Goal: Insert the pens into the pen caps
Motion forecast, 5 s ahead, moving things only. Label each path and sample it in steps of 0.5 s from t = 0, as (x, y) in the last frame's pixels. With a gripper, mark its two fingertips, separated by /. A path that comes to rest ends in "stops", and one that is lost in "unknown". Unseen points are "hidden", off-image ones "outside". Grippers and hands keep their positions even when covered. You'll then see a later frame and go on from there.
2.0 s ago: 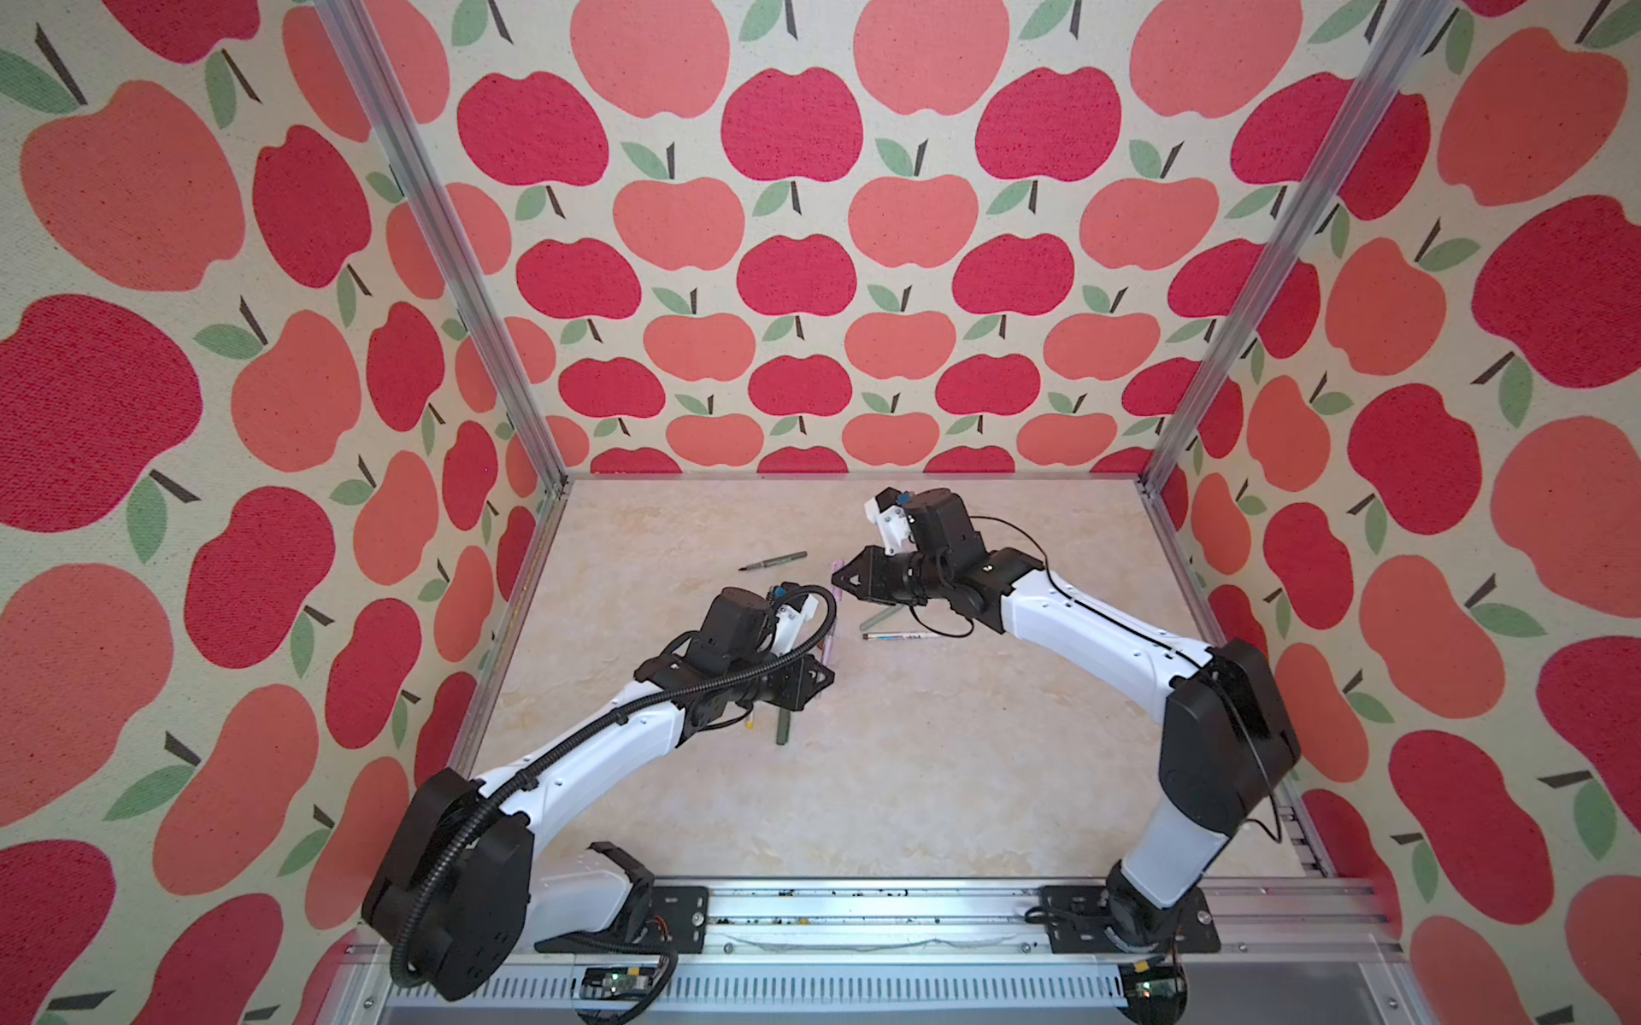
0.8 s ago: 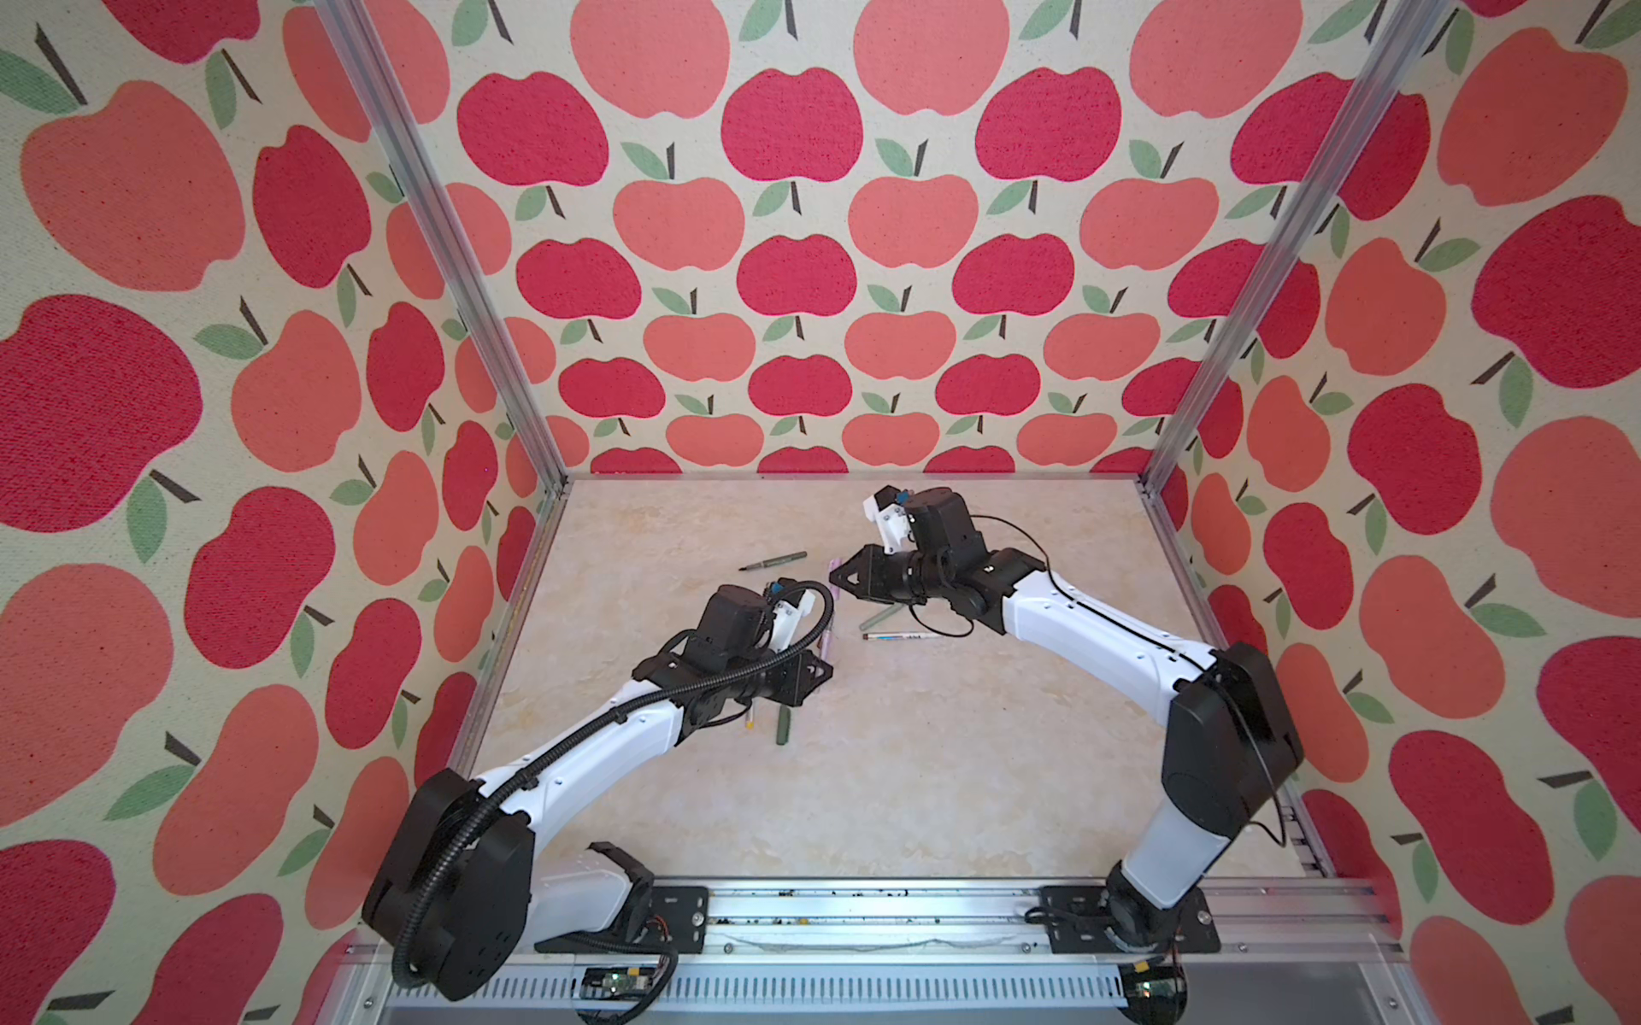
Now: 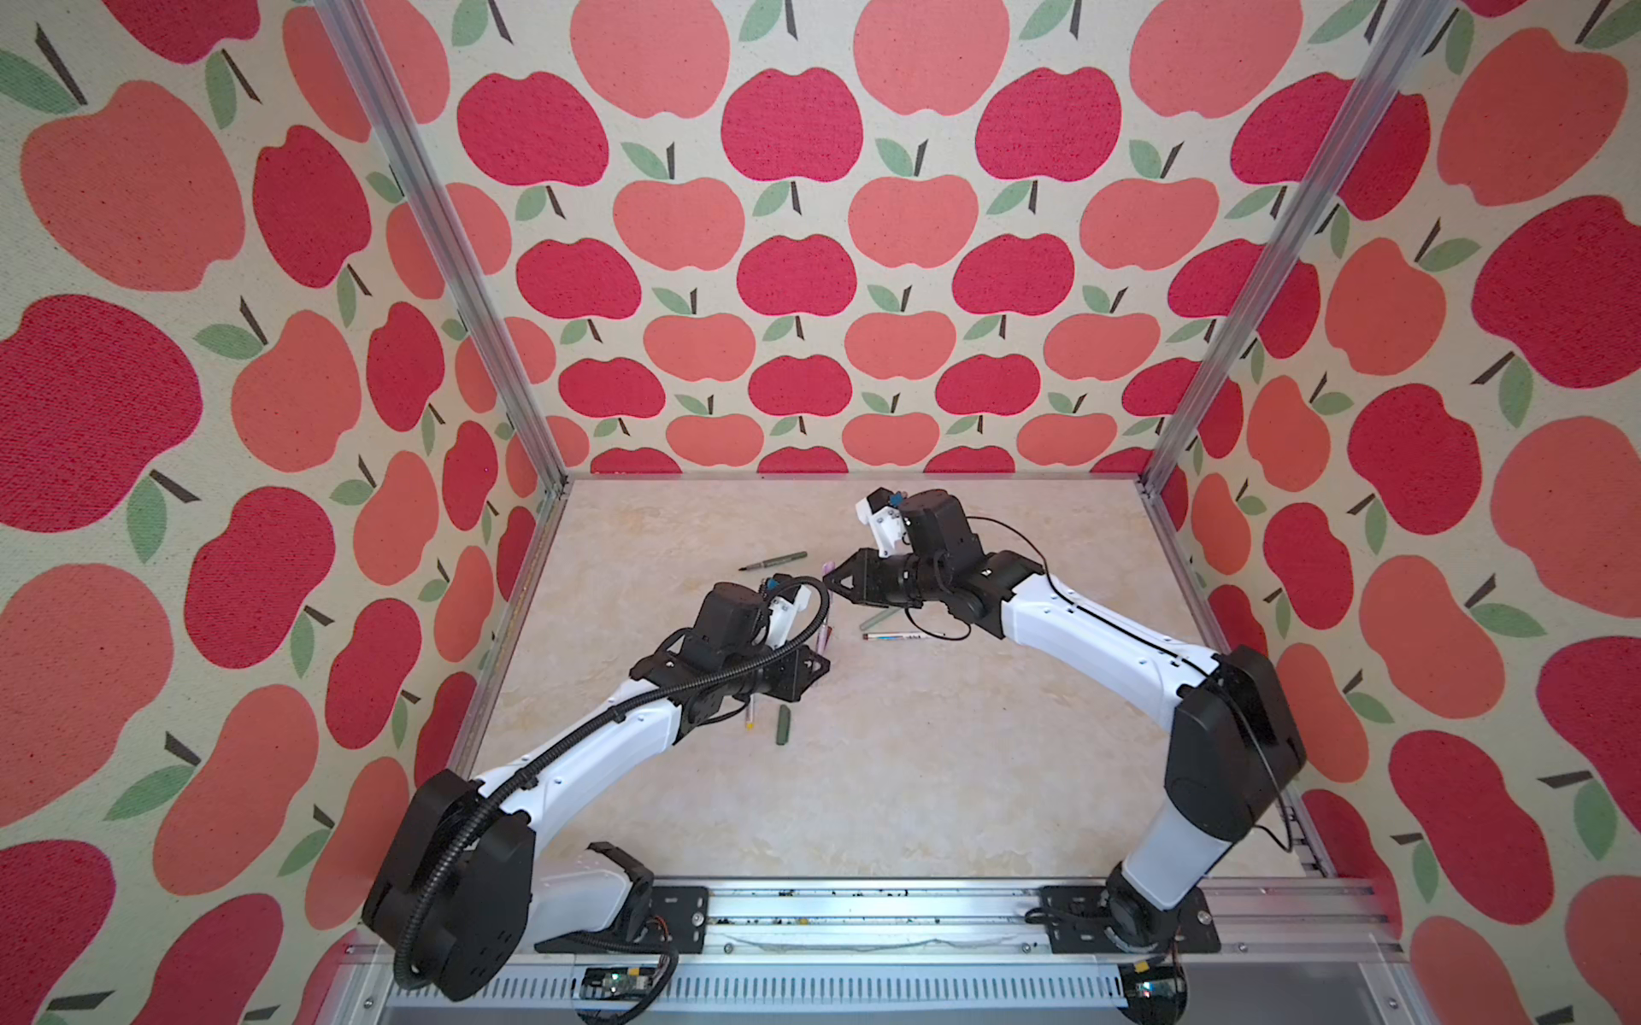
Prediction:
pink pen: (820, 653) (818, 653) (808, 643) (798, 632) (794, 620) (792, 611) (790, 608) (775, 601) (751, 620) hidden hidden
pink pen cap: (828, 584) (823, 587) (810, 591) (800, 585) (795, 574) (794, 567) (793, 562) (776, 553) (749, 571) (703, 600) (681, 612)
left gripper: (828, 664)/(823, 671) (826, 664)/(820, 671) (816, 651)/(811, 659) (808, 642)/(803, 649) (804, 629)/(799, 637) (803, 621)/(797, 629) (803, 618)/(797, 626) (788, 613)/(783, 621) (764, 633)/(759, 641) (730, 652)/(725, 661) (714, 659)/(709, 669)
right gripper: (826, 577)/(826, 584) (820, 579)/(820, 587) (808, 584)/(808, 591) (797, 579)/(797, 586) (794, 569)/(794, 577) (794, 562)/(794, 570) (793, 559)/(793, 567) (811, 569)/(813, 581) (813, 598)/(820, 611) (785, 688)/(800, 703) (770, 724)/(788, 741)

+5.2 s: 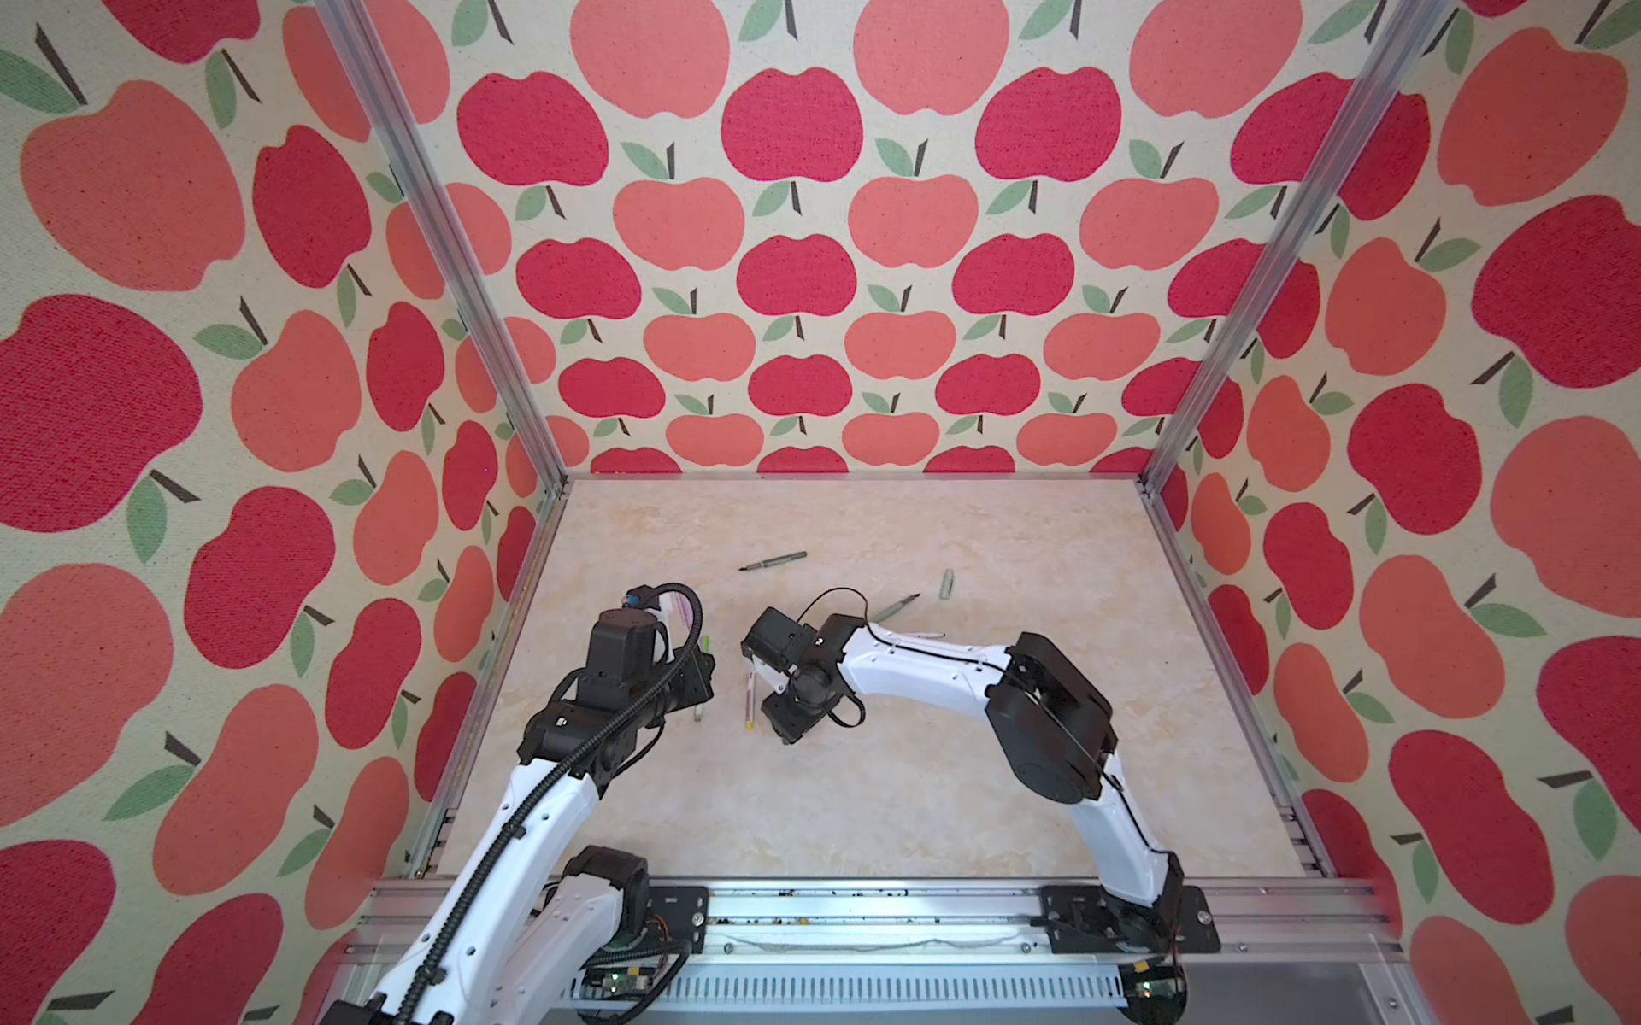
pink pen: hidden hidden hidden (781, 675) (799, 682) (806, 686) (810, 692) (809, 692) (808, 692) (802, 691) (791, 689)
pink pen cap: (680, 612) (686, 610) (731, 625) (779, 642) (799, 649) (809, 654) (818, 656) (815, 656) (813, 656) (806, 657) (795, 659)
left gripper: (713, 659)/(708, 669) (719, 663)/(714, 673) (754, 679)/(747, 688) (791, 696)/(783, 703) (807, 703)/(796, 708) (814, 704)/(802, 709) (818, 702)/(808, 707) (816, 702)/(805, 707) (815, 702)/(803, 707) (810, 702)/(796, 707) (802, 702)/(785, 707)
right gripper: (769, 720)/(787, 738) (778, 716)/(789, 730) (808, 702)/(818, 714) (842, 685)/(852, 695) (869, 666)/(879, 676) (877, 666)/(888, 676) stops

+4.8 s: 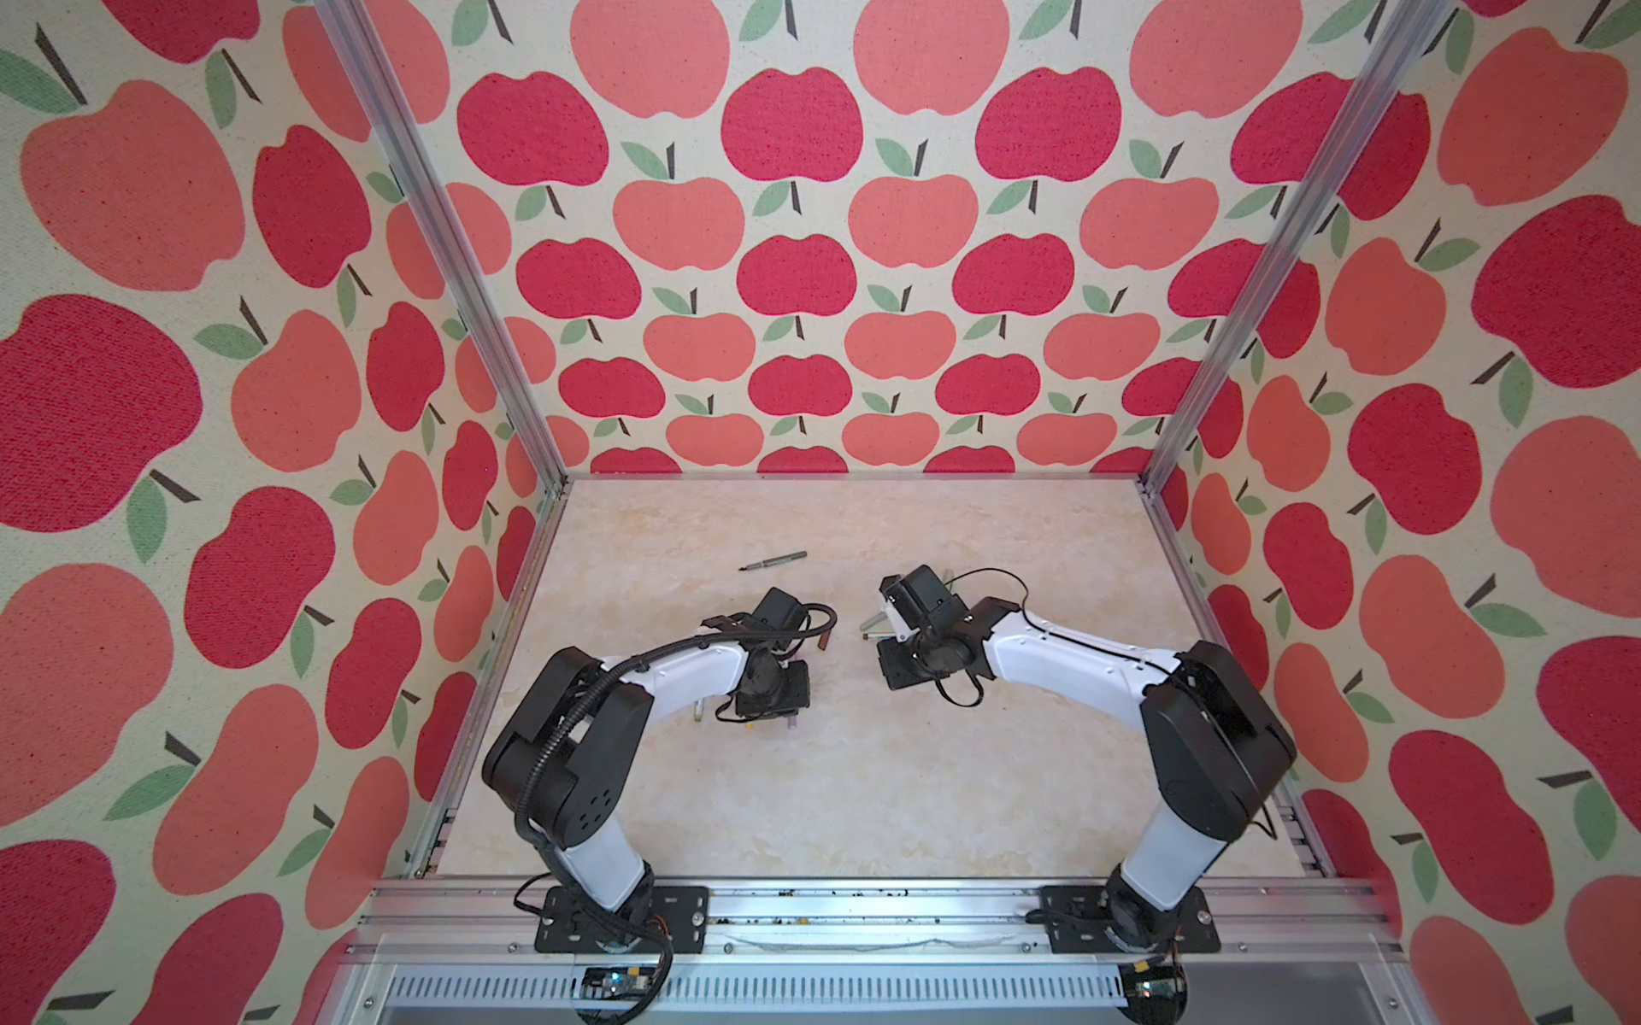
left gripper: (803, 702)/(787, 707) (800, 702)/(782, 707) (780, 664)/(762, 671) (760, 625)/(742, 635) (773, 575)/(755, 589) (775, 556)/(759, 577) (774, 547)/(761, 568) (771, 542)/(759, 563) (769, 555)/(759, 574) stops
right gripper: (885, 674)/(895, 684) (885, 674)/(895, 684) (875, 691)/(886, 702) (866, 709)/(876, 719) (862, 706)/(876, 723) (878, 692)/(893, 716) (884, 693)/(899, 719) (885, 694)/(900, 720) (888, 694)/(904, 720) (896, 689)/(911, 717) (905, 683)/(920, 712)

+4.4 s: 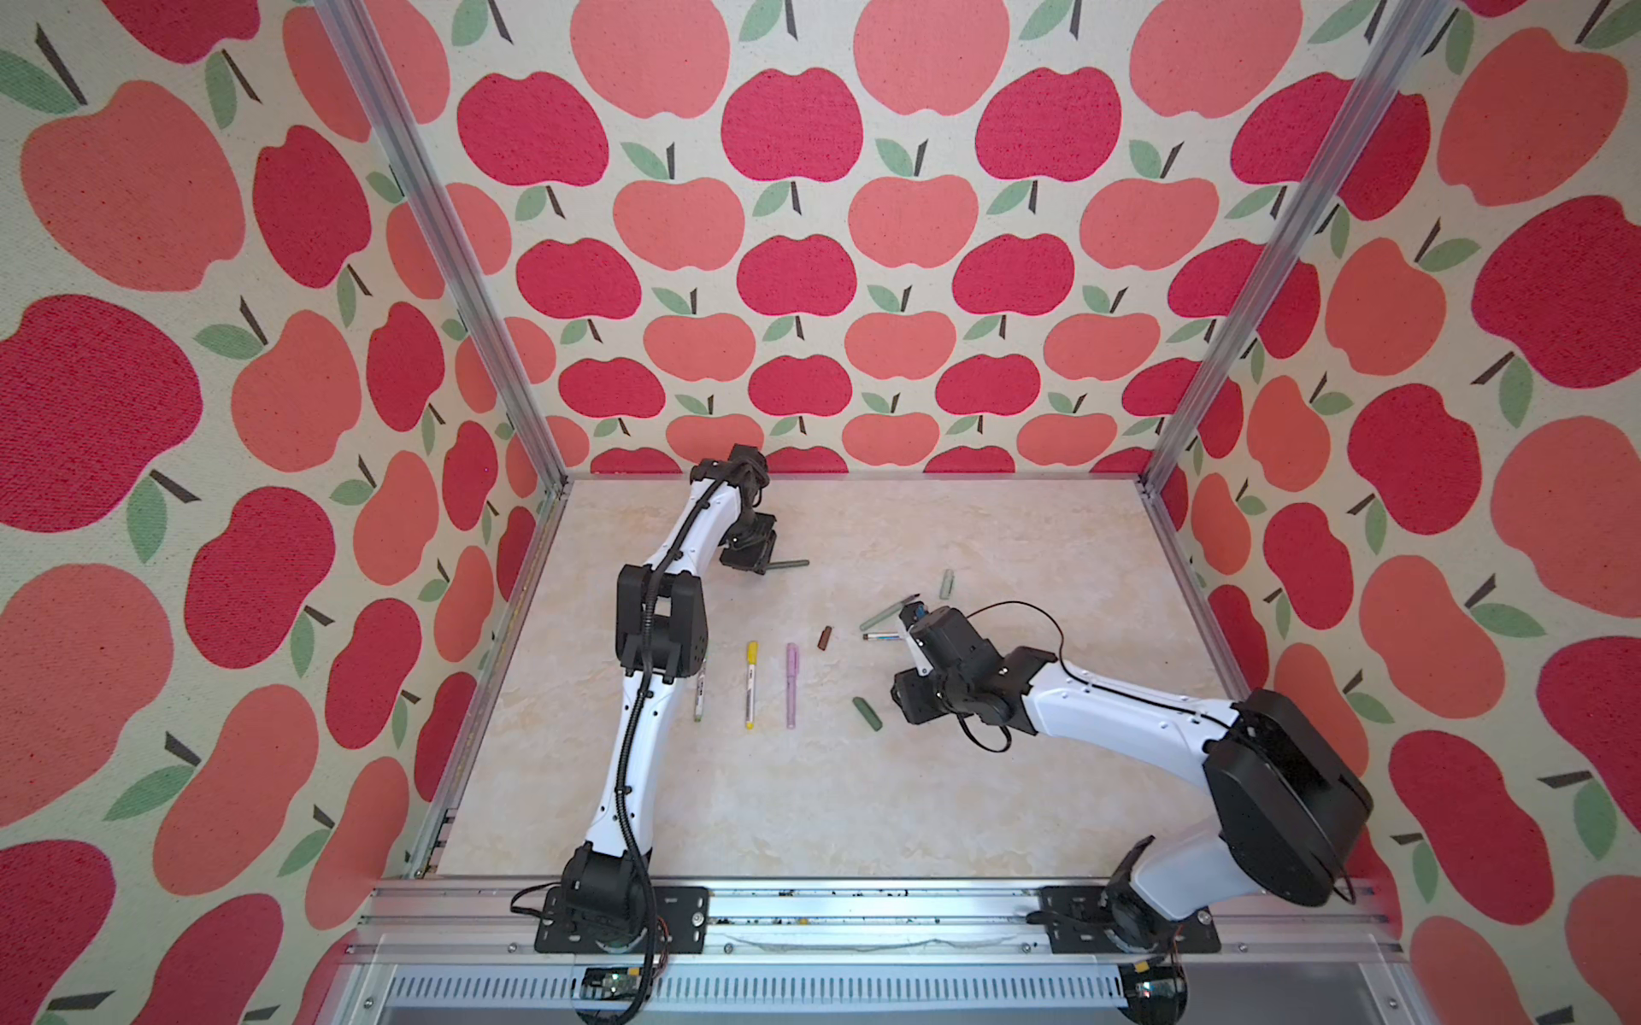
dark green pen: (774, 564) (774, 568) (774, 573) (776, 578) (799, 559) (842, 566) (861, 586) (867, 597) stops
left gripper: (764, 561)/(759, 571) (765, 565)/(759, 574) (766, 569)/(759, 577) (771, 571)/(762, 579) (799, 545)/(795, 555) (844, 552)/(844, 561) (865, 570)/(865, 578) (872, 579)/(872, 587) stops
right gripper: (895, 689)/(910, 717) (904, 684)/(919, 713) (914, 678)/(927, 708) (922, 664)/(935, 694) (935, 607)/(948, 638) (912, 564)/(929, 588) (879, 551)/(895, 575) (857, 553)/(871, 573) stops

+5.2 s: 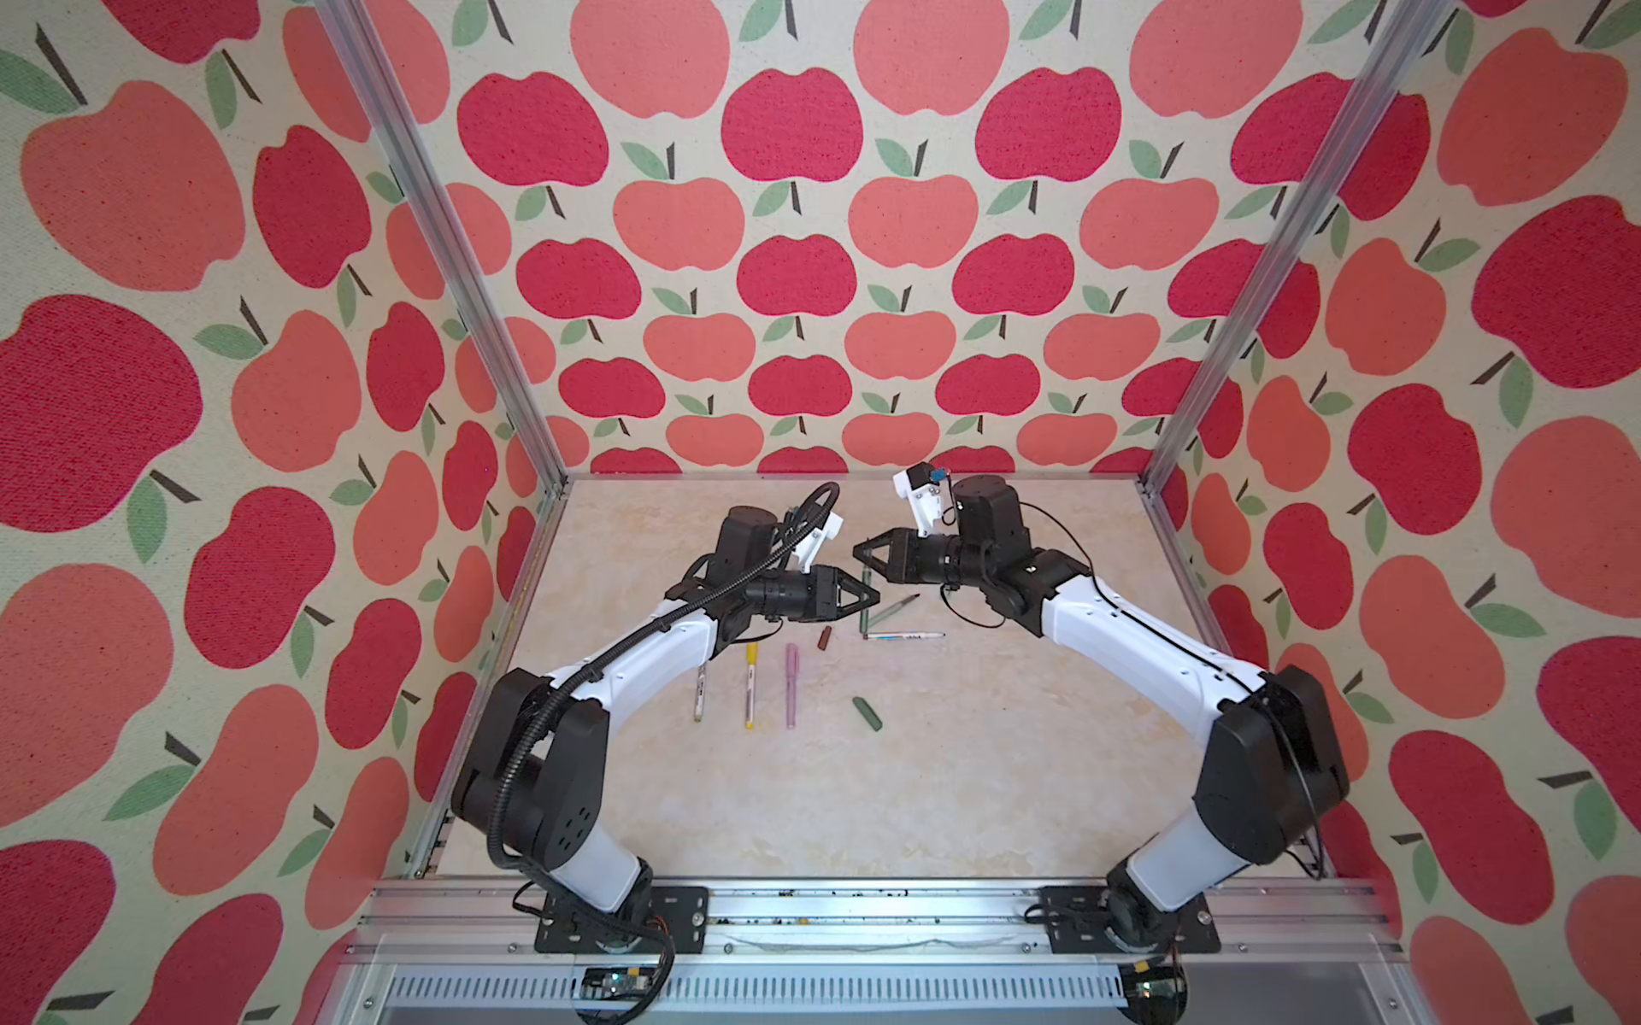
dark green pen: (864, 600) (837, 618) (809, 635) (782, 653) (776, 675) (776, 675) (785, 675) (812, 683) (851, 685) (859, 676) (858, 672)
dark green pen cap: (867, 712) (867, 712) (867, 712) (867, 712) hidden hidden hidden hidden (881, 577) (866, 589) (862, 598)
left gripper: (879, 594)/(877, 602) (852, 615)/(850, 623) (825, 635)/(822, 643) (797, 656)/(795, 664) (789, 675)/(786, 683) (790, 675)/(788, 682) (800, 675)/(797, 682) (825, 683)/(822, 691) (864, 687)/(861, 695) (871, 678)/(869, 686) (870, 675)/(868, 683)
right gripper: (851, 548)/(864, 566) (853, 591)/(866, 610) (855, 634)/(868, 653) (856, 676)/(869, 697) (852, 704)/(867, 723) (848, 708)/(861, 723) (855, 688)/(865, 701) (873, 634)/(882, 646) (873, 569)/(878, 579) (858, 581)/(861, 588) (853, 589)/(856, 597)

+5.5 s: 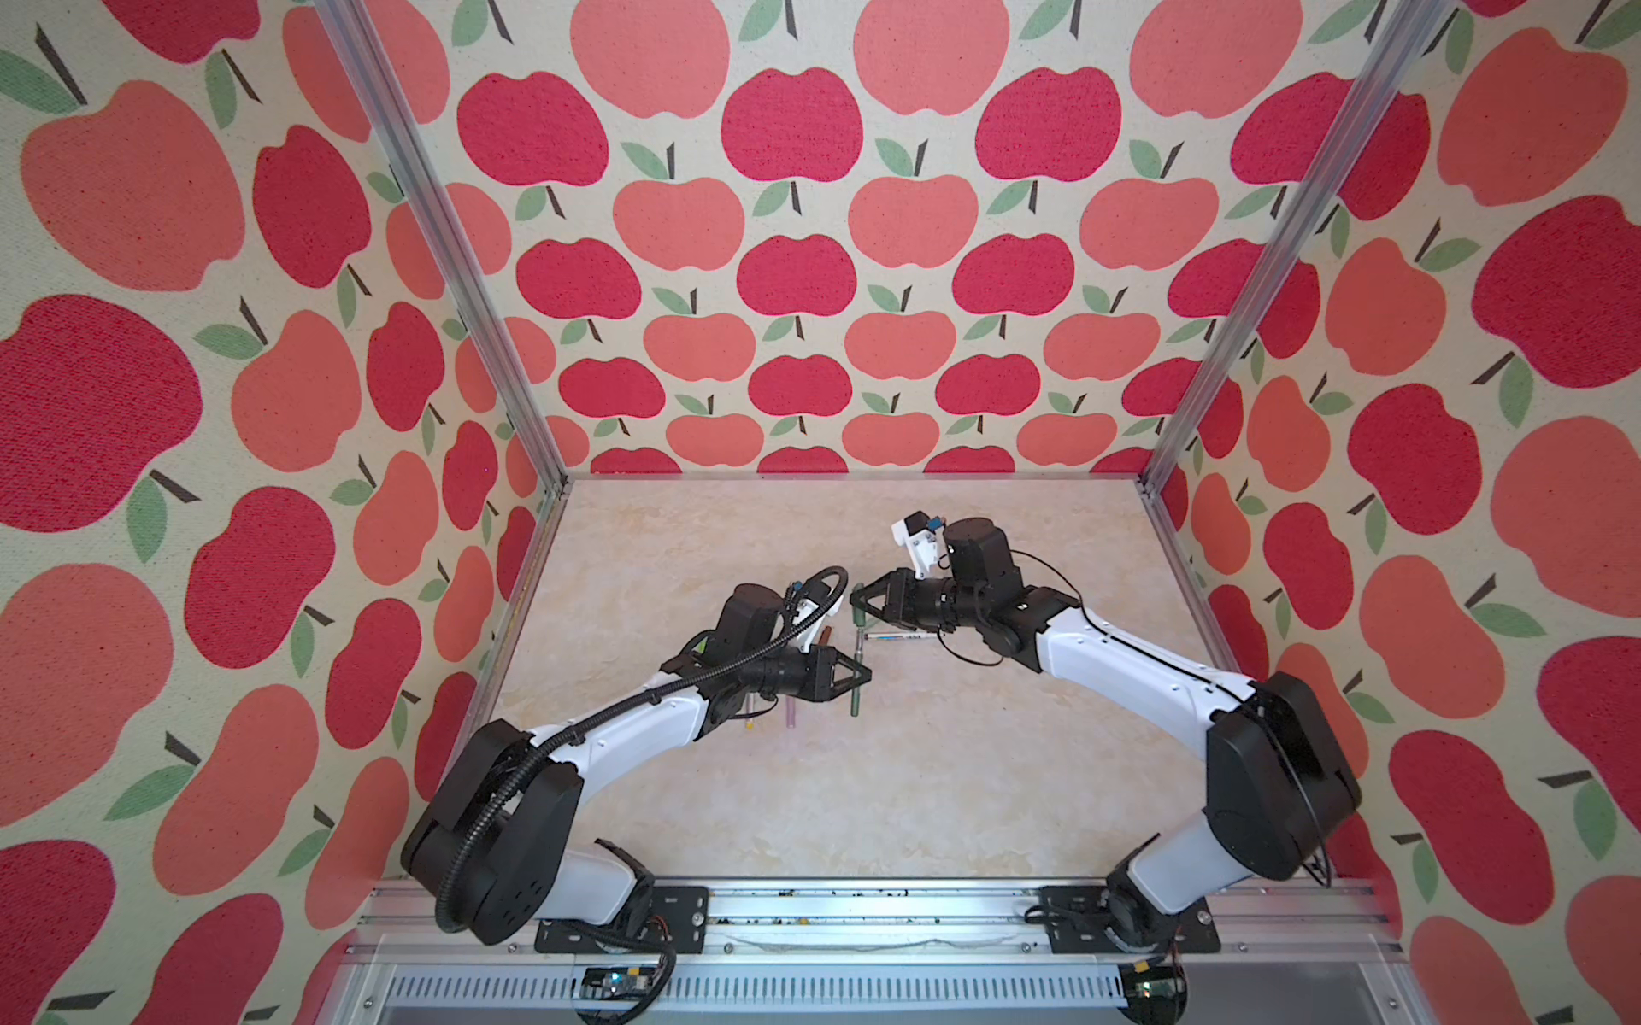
dark green pen: (856, 669) (853, 667) (850, 665) (845, 660) (842, 652) (839, 651) (835, 648) (833, 642) (831, 637) (830, 628) (828, 618)
dark green pen cap: (859, 607) (855, 606) (851, 605) (845, 600) (842, 591) (841, 589) (840, 590) (838, 592) (836, 594) (835, 587) (833, 577)
left gripper: (869, 671)/(867, 679) (866, 669)/(864, 677) (863, 667)/(861, 675) (860, 664)/(858, 672) (855, 655)/(852, 663) (852, 653)/(849, 661) (851, 650)/(848, 657) (850, 643)/(847, 651) (849, 637)/(846, 644) (845, 628)/(843, 635) (841, 618)/(838, 625)

